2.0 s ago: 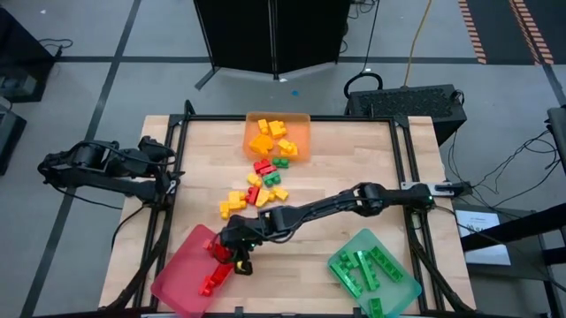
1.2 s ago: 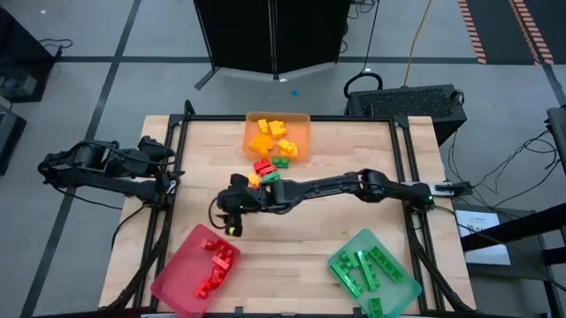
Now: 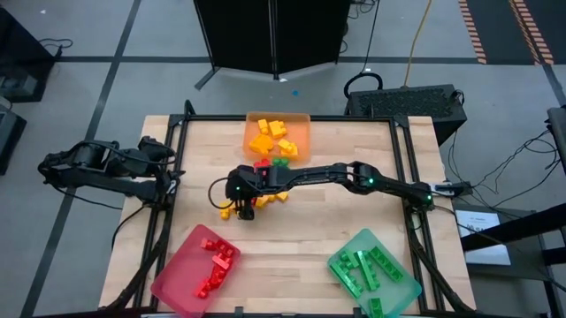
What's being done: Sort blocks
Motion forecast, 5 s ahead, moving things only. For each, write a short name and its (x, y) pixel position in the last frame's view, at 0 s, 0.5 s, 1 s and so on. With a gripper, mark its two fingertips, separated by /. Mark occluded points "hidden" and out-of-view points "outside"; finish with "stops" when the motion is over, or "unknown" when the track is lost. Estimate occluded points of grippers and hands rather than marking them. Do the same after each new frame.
wide yellow block: (237, 200) (237, 200) hidden (233, 193) (248, 143) (257, 131) stops
small yellow block: (225, 210) (225, 210) (225, 210) (225, 210) (225, 210) (225, 210) (225, 210) (225, 210) (225, 210) (225, 210) (255, 219)
robot's left gripper: (177, 156)/(185, 173) (177, 156)/(185, 172) (176, 156)/(185, 172) (176, 156)/(185, 172) (176, 155)/(185, 171) (176, 155)/(185, 171) (178, 159)/(187, 175) (194, 176)/(203, 187) (211, 196)/(211, 196) (212, 208)/(212, 208) (270, 216)/(270, 216)
robot's right gripper: (233, 207)/(234, 186) (232, 206)/(233, 185) (232, 203)/(236, 185) (226, 197)/(232, 183) (240, 141)/(252, 132) (257, 130)/(275, 124) (236, 157)/(250, 145) (249, 138)/(264, 123) (261, 150)/(276, 131) (266, 164)/(280, 143) (273, 169)/(286, 147)

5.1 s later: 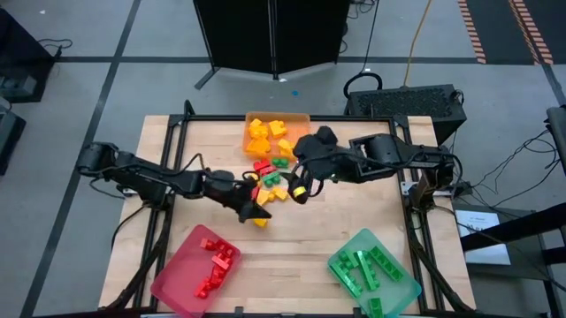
small yellow block: (260, 220) hidden hidden hidden hidden hidden hidden hidden (298, 135) stops
robot's left gripper: (271, 217)/(271, 217) (230, 188)/(230, 188) (182, 168)/(182, 168) (188, 172)/(188, 172) (188, 172)/(188, 172) (178, 160)/(178, 160) (178, 151)/(178, 151) (180, 152)/(180, 152) (182, 158)/(182, 158) stops
robot's right gripper: (280, 172)/(293, 150) (271, 199)/(283, 179) (249, 227)/(259, 209) (254, 222)/(265, 208) (262, 221)/(265, 216) (255, 174)/(260, 169) (284, 128)/(290, 125) (272, 136)/(287, 127) (267, 173)/(270, 155) (270, 187)/(269, 170) (275, 185)/(275, 175)

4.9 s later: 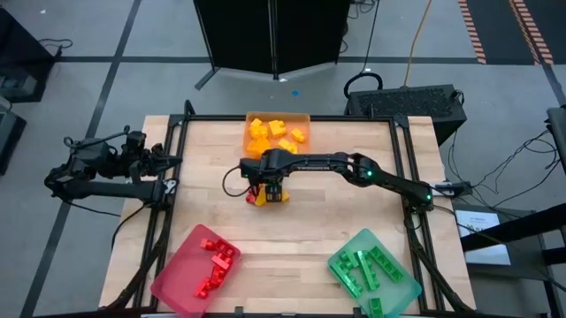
small yellow block: (280, 194) (285, 201) hidden (287, 204) (287, 204) (287, 204) (287, 204) (287, 204) (287, 204) (287, 204) hidden
robot's right gripper: (274, 186)/(274, 174) (276, 185)/(276, 183) (284, 190)/(285, 187) (319, 259)/(320, 257) (360, 266)/(363, 265) (366, 265)/(369, 264) (342, 260)/(359, 253) (299, 208)/(316, 202) (278, 205)/(293, 200) (280, 206)/(293, 203) (272, 199)/(278, 197)

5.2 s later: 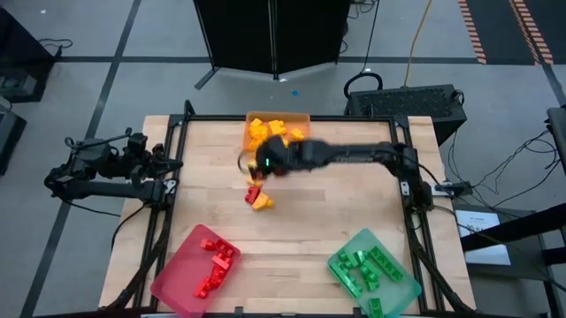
wide red block: (280, 169) (280, 169) (280, 169) (280, 169) (280, 170) (281, 173) (281, 176) (277, 179) (274, 182) (256, 193) (224, 218)
robot's right gripper: (262, 167)/(268, 165) (288, 122)/(293, 121) (278, 130)/(293, 128) (269, 157)/(284, 150) (273, 168)/(288, 162) (277, 173)/(292, 168) (273, 172)/(288, 167) (274, 178)/(289, 175) (279, 179)/(286, 177) (257, 182)/(265, 179) (218, 225)/(221, 217)

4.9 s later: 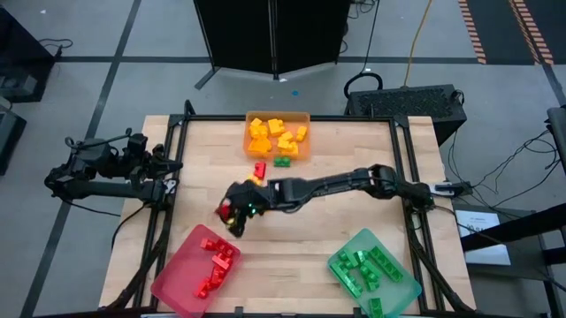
wide red block: (225, 211) (221, 246) (210, 241) (202, 241) (207, 254) (222, 256) (227, 254) stops
curved yellow block: hidden (262, 201) (262, 201) (262, 201) (262, 201) (262, 201) hidden (262, 201) (263, 201) (269, 201) (276, 194)
robot's right gripper: (223, 213)/(227, 206) (216, 253)/(216, 245) (214, 251)/(215, 243) (201, 241)/(201, 232) (203, 259)/(203, 251) (209, 264)/(208, 246) (215, 214)/(221, 196) (258, 214)/(256, 197) (261, 213)/(258, 197) (268, 208)/(267, 198) (265, 200)/(266, 194)

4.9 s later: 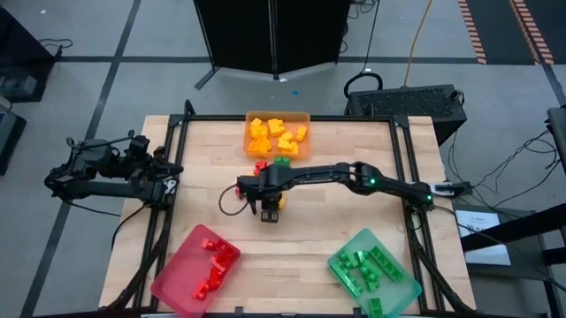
curved yellow block: (276, 201) (279, 163) (281, 124) hidden (283, 125) stops
robot's right gripper: (271, 205)/(271, 199) (265, 137)/(269, 132) (277, 129)/(284, 125) (267, 151)/(275, 141) (278, 170)/(280, 156) (278, 170)/(280, 157) (281, 172)/(283, 159) (279, 193)/(279, 183) (272, 195)/(272, 184) (276, 197)/(271, 185) (286, 199)/(282, 189)

